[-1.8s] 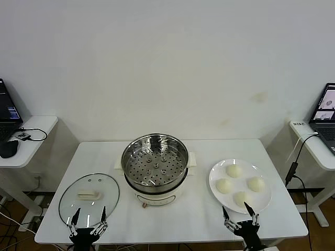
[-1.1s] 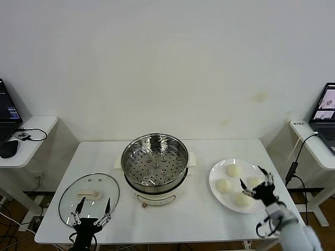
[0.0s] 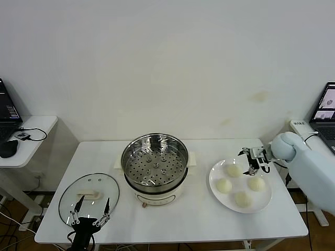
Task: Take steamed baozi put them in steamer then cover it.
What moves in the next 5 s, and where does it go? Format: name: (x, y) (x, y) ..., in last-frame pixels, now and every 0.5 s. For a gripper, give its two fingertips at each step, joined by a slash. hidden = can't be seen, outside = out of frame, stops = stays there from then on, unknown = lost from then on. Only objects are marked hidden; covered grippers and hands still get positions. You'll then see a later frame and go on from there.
white baozi: (234, 170) (234, 170) (234, 170) (233, 168) (229, 156) (207, 133) (178, 128) (157, 141) (153, 147) stops
robot's left gripper: (83, 196)/(108, 199) (81, 195)/(105, 197) (79, 194)/(104, 197) (79, 194)/(104, 196) (79, 193)/(104, 195) (78, 193)/(102, 194) (72, 195)/(97, 196) (70, 197)/(95, 197) (69, 196)/(94, 196) (69, 196)/(94, 196) (70, 192)/(95, 193)
robot's right gripper: (240, 159)/(245, 176) (238, 161)/(243, 177) (235, 165)/(239, 178) (235, 165)/(238, 174) (229, 146)/(232, 156) (199, 118)/(203, 130) (161, 126)/(167, 137) (151, 139)/(160, 147) (149, 144)/(159, 150) (148, 138)/(163, 149) (176, 125)/(187, 142)

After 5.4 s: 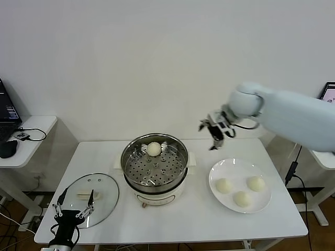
white baozi: (224, 186) (224, 186) (224, 186) (223, 181) (222, 170) (221, 160) (201, 155) (169, 155) (142, 157) (138, 161) (137, 163)
robot's left gripper: (67, 189)/(92, 190) (62, 189)/(88, 190) (61, 191)/(86, 192) (61, 191)/(87, 192) (61, 192)/(86, 193) (62, 189)/(87, 190) (62, 186)/(88, 188) (59, 186)/(85, 187) (59, 185)/(85, 187) (59, 185)/(85, 186) (63, 183)/(88, 185)
robot's right gripper: (213, 138)/(221, 157) (227, 162)/(233, 180) (226, 174)/(231, 192) (223, 178)/(228, 195) (222, 179)/(226, 191) (222, 157)/(225, 170) (191, 131)/(193, 145) (157, 142)/(158, 156) (141, 152)/(141, 166) (140, 151)/(141, 169) (172, 140)/(176, 159)

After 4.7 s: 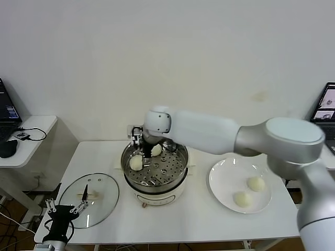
white baozi: (242, 199) (242, 199) (242, 199) (242, 199) (242, 199) (242, 199) (243, 197) (238, 183) (213, 147) (172, 145) (155, 162)
robot's left gripper: (61, 184)/(86, 185) (64, 184)/(90, 186) (67, 186)/(92, 188) (67, 188)/(93, 190) (66, 189)/(91, 191) (66, 189)/(91, 191) (65, 189)/(90, 191) (66, 187)/(91, 189) (65, 186)/(90, 188) (60, 187)/(86, 188) (57, 187)/(84, 188)
robot's right gripper: (147, 147)/(149, 166) (194, 144)/(201, 163) (235, 168)/(243, 188) (246, 185)/(253, 205) (246, 190)/(252, 208) (245, 193)/(250, 208) (245, 193)/(248, 205) (242, 172)/(245, 183) (212, 135)/(214, 147) (165, 139)/(170, 150) (152, 160)/(161, 168)

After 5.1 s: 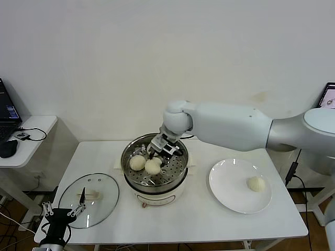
white baozi: (153, 166) (154, 170) (154, 174) (154, 177) stops
white baozi: (256, 184) (256, 184) (256, 184) (256, 184) (256, 184) (256, 184) (256, 184) (256, 184) (254, 176) (232, 150) (193, 138)
robot's left gripper: (57, 187)/(84, 188) (58, 188)/(84, 189) (58, 186)/(84, 187) (62, 183)/(88, 185) (63, 183)/(88, 185) (61, 186)/(86, 188) (61, 186)/(86, 189) (60, 186)/(86, 188) (60, 185)/(85, 187) (61, 183)/(87, 185) (58, 182)/(84, 185)
robot's right gripper: (152, 162)/(161, 170) (149, 171)/(162, 178) (151, 157)/(168, 169) (189, 137)/(199, 155) (234, 155)/(240, 173) (253, 172)/(258, 190) (258, 175)/(263, 192) (256, 177)/(259, 191) (256, 174)/(258, 186) (231, 139)/(233, 152) (188, 133)/(188, 146)

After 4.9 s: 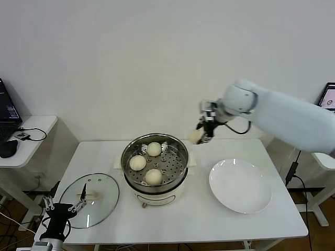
white baozi: (196, 136) (184, 145) (173, 155) (168, 158) stops
robot's left gripper: (59, 182)/(85, 184) (57, 182)/(83, 184) (57, 182)/(84, 184) (57, 181)/(83, 183) (55, 182)/(81, 183) (57, 188)/(82, 188) (47, 186)/(69, 194) (62, 187)/(71, 200) (75, 185)/(81, 198) (80, 180)/(85, 193) (83, 174)/(88, 186)
robot's right gripper: (196, 131)/(196, 145) (171, 144)/(171, 156) (169, 152)/(169, 164) (170, 147)/(170, 165) (174, 134)/(169, 153) (191, 128)/(177, 143) (241, 141)/(220, 147) (274, 166)/(251, 167) (285, 180)/(260, 179) (286, 186)/(262, 185) (286, 188)/(262, 187)

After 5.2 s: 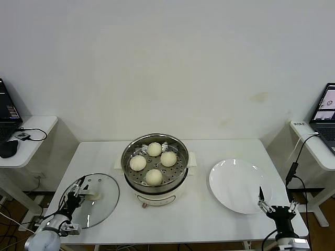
glass lid with cream handle: (89, 200) (85, 201) (75, 192) (75, 170) (105, 157) (131, 155) (149, 157) (155, 161) stops
robot's left gripper: (84, 176)/(87, 185) (82, 182)/(83, 184) (72, 175)/(73, 176) (65, 149)/(66, 151) (97, 135)/(98, 137) (125, 132)/(126, 134) (145, 135)/(146, 137) (151, 138)/(151, 140) (152, 138)/(153, 140) (153, 137)/(155, 148) (139, 144)/(148, 160)
robot's right gripper: (285, 188)/(261, 187) (283, 187)/(259, 187) (278, 186)/(254, 187) (268, 184)/(245, 186) (257, 185)/(235, 187) (246, 184)/(224, 187) (241, 186)/(220, 189) (239, 186)/(218, 189) (238, 187)/(216, 190) (236, 188)/(215, 192) (237, 189)/(216, 194)

